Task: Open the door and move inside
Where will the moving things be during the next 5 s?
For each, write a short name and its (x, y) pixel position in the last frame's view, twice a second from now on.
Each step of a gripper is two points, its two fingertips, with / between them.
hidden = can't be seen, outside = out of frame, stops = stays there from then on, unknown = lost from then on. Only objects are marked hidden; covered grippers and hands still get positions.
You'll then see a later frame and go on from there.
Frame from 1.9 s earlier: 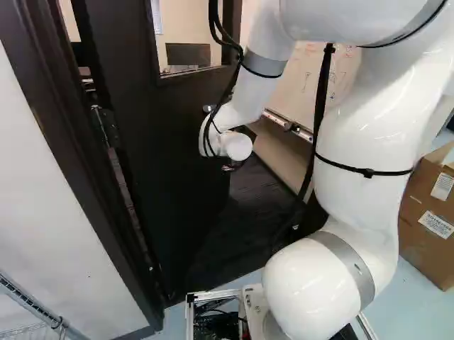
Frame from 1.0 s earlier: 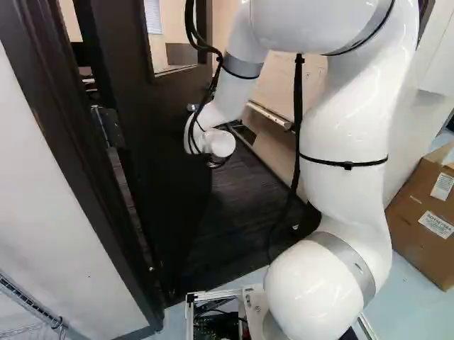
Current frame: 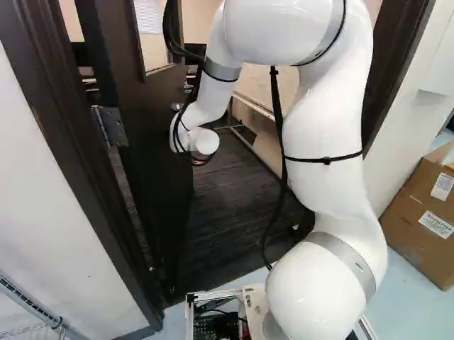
dark door with window and lever handle: (147, 127) (142, 127) (138, 127) (132, 127) (128, 127) stops
robot's right gripper: (172, 131)/(198, 130) (165, 131)/(191, 129) (159, 131)/(185, 129) (153, 131)/(179, 128) (148, 131)/(174, 128) (146, 131)/(173, 128) (150, 131)/(177, 128) (161, 130)/(187, 127) (171, 129)/(196, 127) (179, 130)/(204, 127) (187, 131)/(212, 128)

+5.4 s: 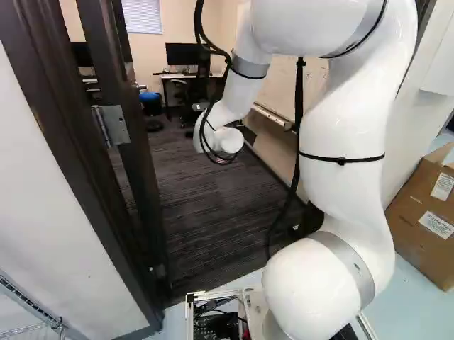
dark door with window and lever handle: (126, 127) (126, 127) (126, 127) (126, 127) (126, 127) (126, 127) (126, 127) (126, 127) (123, 129) (112, 133) (104, 140)
robot's right gripper: (190, 132)/(215, 129) (195, 132)/(220, 129) (205, 134)/(231, 132) (218, 140)/(246, 138) (229, 147)/(258, 146) (234, 153)/(264, 151) stops

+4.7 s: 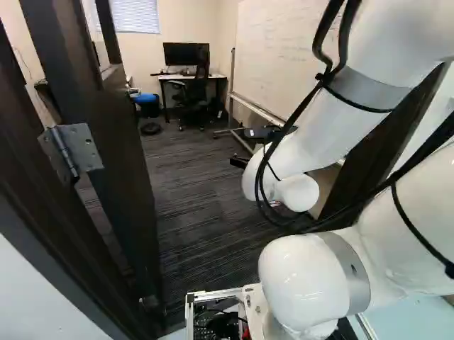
dark door with window and lever handle: (107, 136) (102, 142) (98, 149) (91, 159) (82, 171) (78, 177) (74, 181) (68, 184) (60, 192) (50, 216) (41, 259)

